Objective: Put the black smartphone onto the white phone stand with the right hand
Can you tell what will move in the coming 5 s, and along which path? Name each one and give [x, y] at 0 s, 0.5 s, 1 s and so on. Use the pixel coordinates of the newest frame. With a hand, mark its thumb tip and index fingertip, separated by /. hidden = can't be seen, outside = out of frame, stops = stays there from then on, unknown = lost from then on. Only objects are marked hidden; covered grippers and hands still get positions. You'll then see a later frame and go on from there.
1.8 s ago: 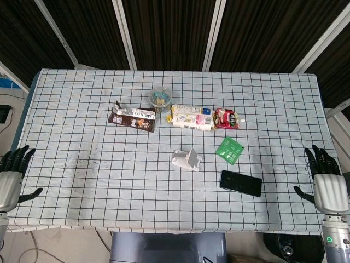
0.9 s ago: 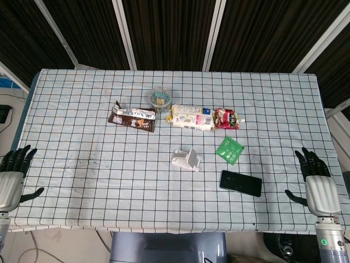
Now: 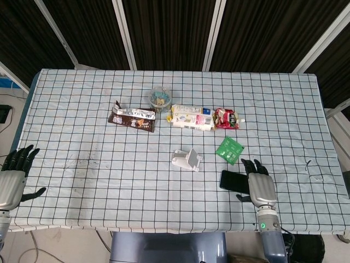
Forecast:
black smartphone: [241, 184] [241, 184] [241, 184] [241, 184] [241, 184] [241, 183] [241, 183] [242, 184] [241, 184] [240, 175] [231, 160]
right robot hand: [237, 195]/[242, 159] [233, 194]/[237, 165] [234, 194]/[238, 169] [235, 194]/[239, 169] [236, 193]/[239, 169] [236, 191]/[239, 171] [236, 192]/[239, 172] [237, 193]/[240, 173] [236, 192]/[239, 172] [233, 184]/[238, 164] [225, 171]/[231, 151]

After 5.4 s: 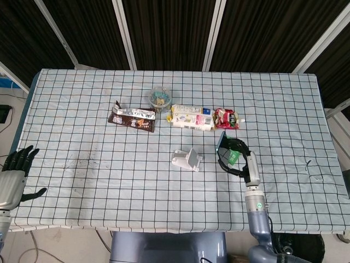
black smartphone: [224, 148] [218, 149] [209, 153] [205, 153] [202, 154] [200, 154] [199, 154] [198, 154] [196, 155] [197, 155] [194, 156]
right robot hand: [219, 160]/[225, 141] [214, 160]/[219, 141] [205, 163]/[210, 145] [200, 162]/[205, 146] [197, 163]/[203, 146] [195, 163]/[201, 147] [194, 162]/[199, 146] [193, 162]/[198, 146] [191, 163]/[197, 147] [191, 163]/[197, 147] [189, 165]/[196, 149]

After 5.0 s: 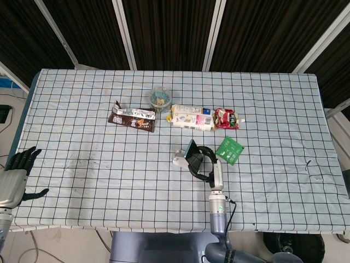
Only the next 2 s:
right robot hand: [189, 165]/[196, 149] [187, 168]/[196, 149] [186, 169]/[206, 151] [198, 168]/[220, 146] [212, 167]/[235, 141]

